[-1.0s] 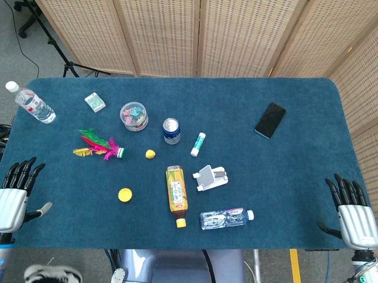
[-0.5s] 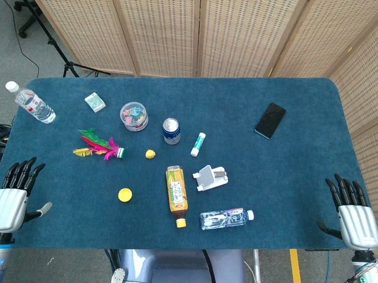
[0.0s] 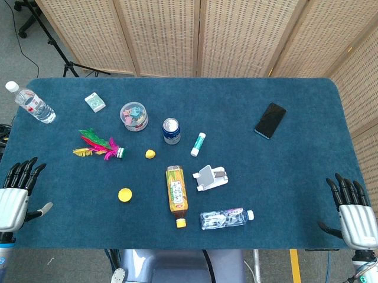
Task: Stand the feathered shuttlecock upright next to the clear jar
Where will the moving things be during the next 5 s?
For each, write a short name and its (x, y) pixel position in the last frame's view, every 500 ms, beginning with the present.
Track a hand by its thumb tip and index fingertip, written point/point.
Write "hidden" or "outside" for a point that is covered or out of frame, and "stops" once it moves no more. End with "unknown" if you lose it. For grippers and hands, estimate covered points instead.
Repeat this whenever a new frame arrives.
feathered shuttlecock: (102, 146) (102, 146) (102, 146) (102, 146) (102, 146) (102, 146) (102, 146) (102, 147) (106, 137) (110, 126) (109, 128)
left robot hand: (52, 204)/(45, 165) (52, 182)/(50, 154) (56, 148)/(55, 131) (71, 141)/(71, 126) (79, 137)/(79, 124) (81, 137)/(81, 125) (83, 140)/(84, 129) (84, 139)/(84, 133) (89, 132)/(90, 128) (98, 126)/(100, 122) (97, 130)/(98, 125)

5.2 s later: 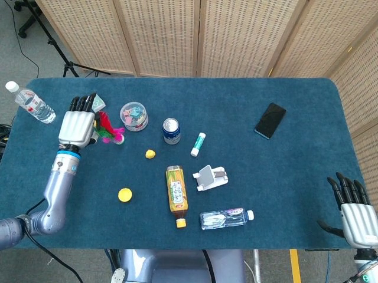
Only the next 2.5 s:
feathered shuttlecock: (108, 129) (108, 136) (112, 140) (117, 139) stops
left robot hand: (97, 131)/(98, 126) (98, 137)/(100, 133) (100, 138)/(102, 124) (99, 140)/(101, 109) (81, 170)/(81, 131) (56, 203)/(57, 158)

